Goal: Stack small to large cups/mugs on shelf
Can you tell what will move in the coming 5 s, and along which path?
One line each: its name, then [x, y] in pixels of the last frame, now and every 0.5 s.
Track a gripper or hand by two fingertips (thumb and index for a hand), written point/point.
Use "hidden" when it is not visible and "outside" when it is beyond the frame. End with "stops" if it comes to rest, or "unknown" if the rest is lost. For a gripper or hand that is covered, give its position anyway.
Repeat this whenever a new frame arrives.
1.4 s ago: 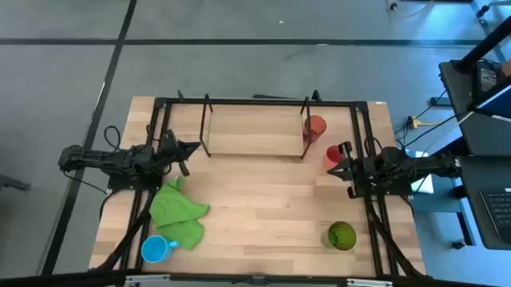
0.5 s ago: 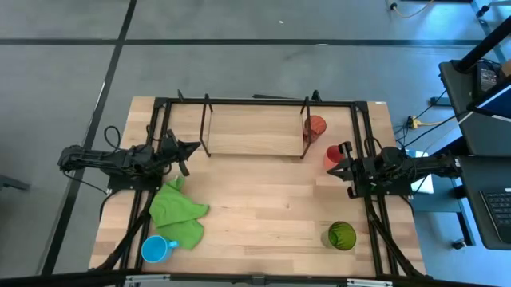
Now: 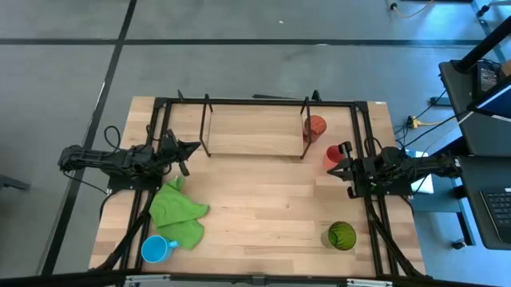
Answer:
robot's right gripper: [327, 173]/[327, 172] [327, 173]/[327, 172] [327, 173]/[327, 172] [372, 154]/[372, 153] [356, 131]/[356, 130] [375, 103]/[375, 103] [390, 90]/[390, 90] [392, 89]/[391, 89] [384, 99]/[384, 99] [338, 128]/[338, 128] [346, 117]/[347, 117]

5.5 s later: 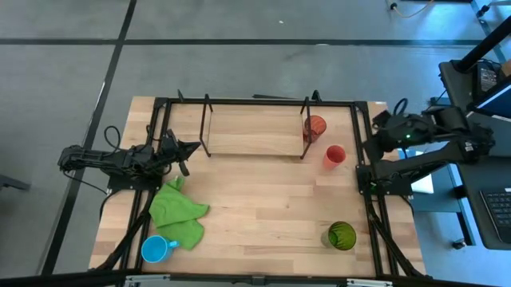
green textured tumbler: [339, 236] [339, 236] [339, 236] [339, 236] [339, 236] [339, 236] [339, 236] [325, 207] [301, 160] [289, 127] [294, 121]
robot's right gripper: [357, 149]/[357, 149] [350, 179]/[350, 179] [351, 209]/[352, 209] [354, 222]/[358, 218] [348, 232]/[355, 227] [348, 230]/[355, 225] [351, 230]/[354, 228] [330, 205]/[331, 204] [301, 144]/[301, 144] [294, 121]/[294, 121] [297, 114]/[298, 114]

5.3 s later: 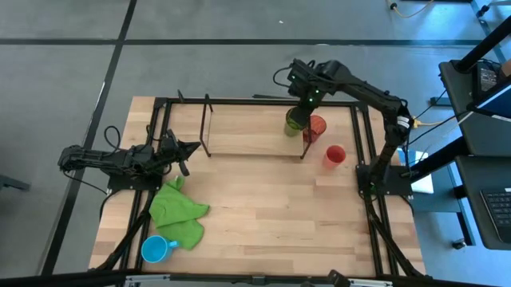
translucent red cup: [314, 128] [314, 128] [314, 128] [314, 128] [314, 128] [314, 128] [314, 128] [314, 128] [314, 127] [324, 119] [316, 89]
robot's right gripper: [302, 112]/[302, 111] [300, 114]/[301, 113] [297, 115]/[298, 114] [296, 110]/[297, 109] [314, 96]/[318, 93] [323, 114]/[327, 111] [317, 117]/[323, 114] [321, 125]/[327, 122] [320, 125]/[324, 123] [332, 112]/[332, 112] [335, 69]/[335, 69]

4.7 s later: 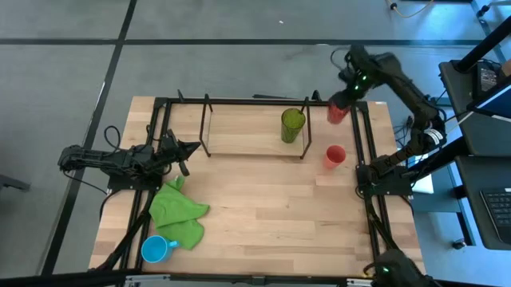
translucent red cup: [338, 110] [302, 76] [277, 99] [259, 123] [265, 125] [267, 125] stops
robot's left gripper: [201, 143]/[201, 143] [201, 143]/[201, 143] [201, 143]/[201, 143] [201, 143]/[201, 143] [201, 143]/[201, 143] [201, 143]/[201, 143] [201, 143]/[201, 143] [201, 143]/[201, 143] [201, 143]/[201, 143] [201, 143]/[201, 143] [180, 124]/[180, 124]
robot's right gripper: [345, 99]/[345, 99] [310, 71]/[311, 71] [263, 103]/[263, 103] [264, 115]/[264, 115] [270, 116]/[271, 116] [271, 114]/[271, 113] [270, 119]/[270, 118] [271, 117]/[272, 116] [273, 109]/[274, 107] [251, 97]/[251, 95] [255, 100]/[256, 99]

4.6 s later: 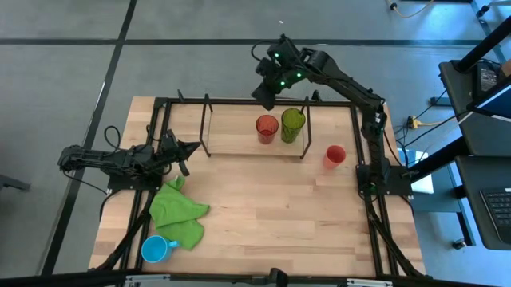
small pink cup: [334, 157] [334, 157] [334, 157] [334, 157] [334, 157] [334, 157] [334, 157] [334, 157] [334, 158] [327, 157] [311, 153]
robot's left gripper: [200, 143]/[200, 143] [170, 119]/[170, 119] [184, 142]/[184, 142] [165, 199]/[165, 199] [153, 230]/[153, 230] [161, 233]/[161, 233] [187, 209]/[187, 209] [189, 173]/[189, 173] [194, 161]/[194, 161] [194, 157]/[194, 157] [188, 153]/[188, 153]
robot's right gripper: [252, 96]/[252, 95] [255, 106]/[255, 105] [266, 116]/[266, 114] [275, 132]/[275, 130] [277, 132]/[278, 130] [286, 135]/[287, 133] [325, 124]/[327, 122] [349, 144]/[353, 142] [339, 153]/[347, 150] [338, 151]/[340, 150] [327, 143]/[327, 143]

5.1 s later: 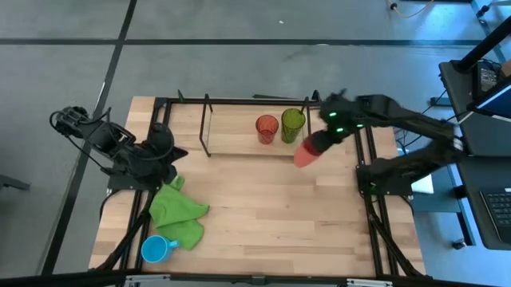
small pink cup: [307, 152] [284, 148] [261, 144] [237, 140] [239, 138] [239, 136] [235, 124] [232, 115] [236, 120] [240, 125] [241, 128]
human hand: outside outside outside outside outside outside [189, 276]/[172, 267] [194, 270]/[179, 261] [199, 275]/[186, 266] [204, 281]/[193, 272] [206, 283]/[196, 275]
robot's left gripper: [188, 152]/[188, 152] [193, 155]/[193, 155] [206, 157]/[206, 157] [203, 123]/[203, 123] [219, 97]/[219, 97] [232, 79]/[232, 79] [228, 77]/[228, 77] [241, 92]/[241, 92] [243, 100]/[243, 100] [241, 113]/[241, 113] [241, 114]/[241, 114]
robot's right gripper: [315, 146]/[315, 146] [257, 142]/[258, 141] [243, 129]/[244, 129] [241, 132]/[242, 131] [242, 130]/[242, 130] [243, 128]/[244, 128] [238, 115]/[239, 114] [243, 110]/[243, 109] [247, 117]/[248, 117] stops

